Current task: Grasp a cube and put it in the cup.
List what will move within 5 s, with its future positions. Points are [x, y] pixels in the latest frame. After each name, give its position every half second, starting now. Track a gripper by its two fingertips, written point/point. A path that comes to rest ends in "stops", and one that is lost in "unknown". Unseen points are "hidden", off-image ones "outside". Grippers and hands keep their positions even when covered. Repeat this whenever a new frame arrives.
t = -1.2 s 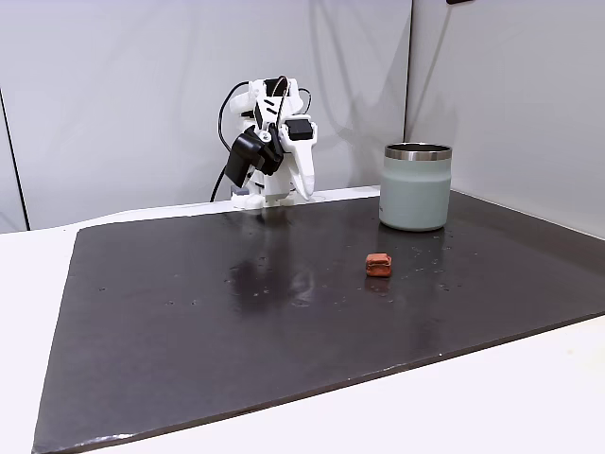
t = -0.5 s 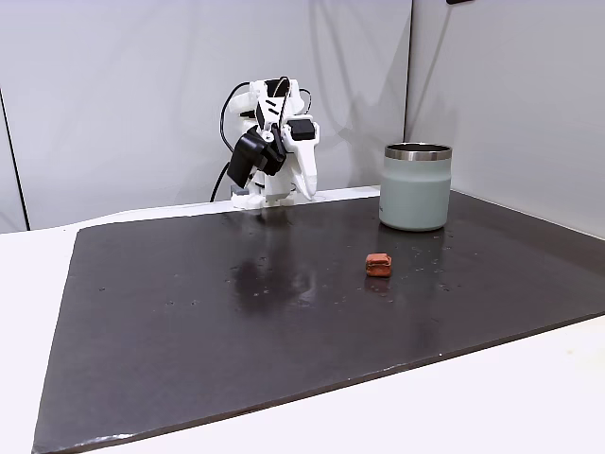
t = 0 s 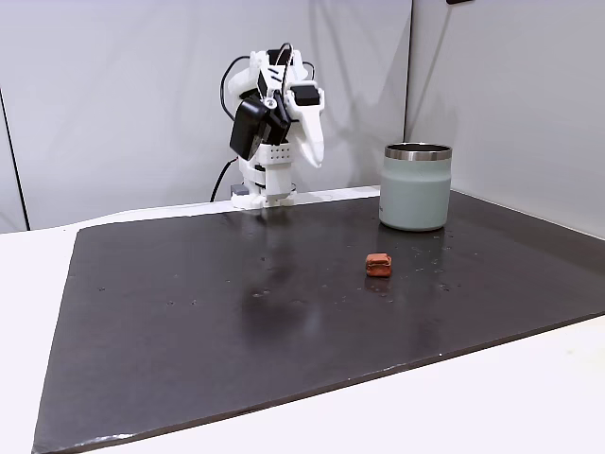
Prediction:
small red cube: [378, 265] [378, 265] [378, 265] [378, 265] [378, 265] [378, 265] [378, 265] [378, 265] [378, 265] [378, 265] [378, 239]
gripper: [322, 163]/[322, 163] [358, 141]/[358, 141] [368, 171]/[368, 171] [364, 205]/[364, 205] [386, 220]/[386, 220] [373, 224]/[373, 224] [360, 237]/[359, 239] [378, 241]/[379, 249] [378, 258]/[380, 268] [379, 274]/[381, 285] [379, 274]/[380, 277]

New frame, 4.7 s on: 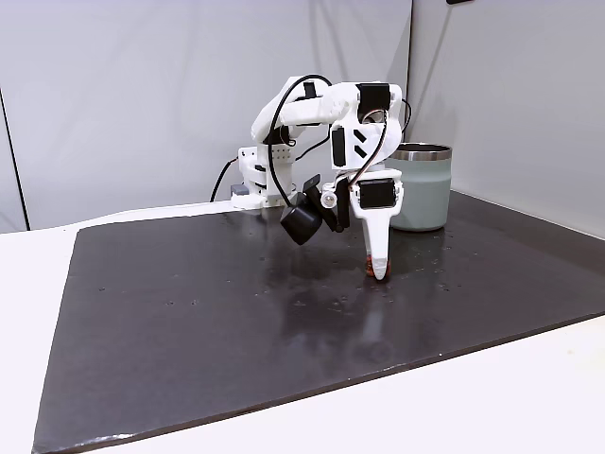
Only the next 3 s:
small red cube: [378, 266] [379, 221] [376, 170] [362, 93] [408, 101] [414, 128] hidden
gripper: [379, 274]/[381, 281] [378, 271]/[379, 275] [373, 164]/[374, 162] [361, 106]/[362, 100] [407, 111]/[413, 108] [413, 133]/[419, 132] [410, 138]/[436, 133]

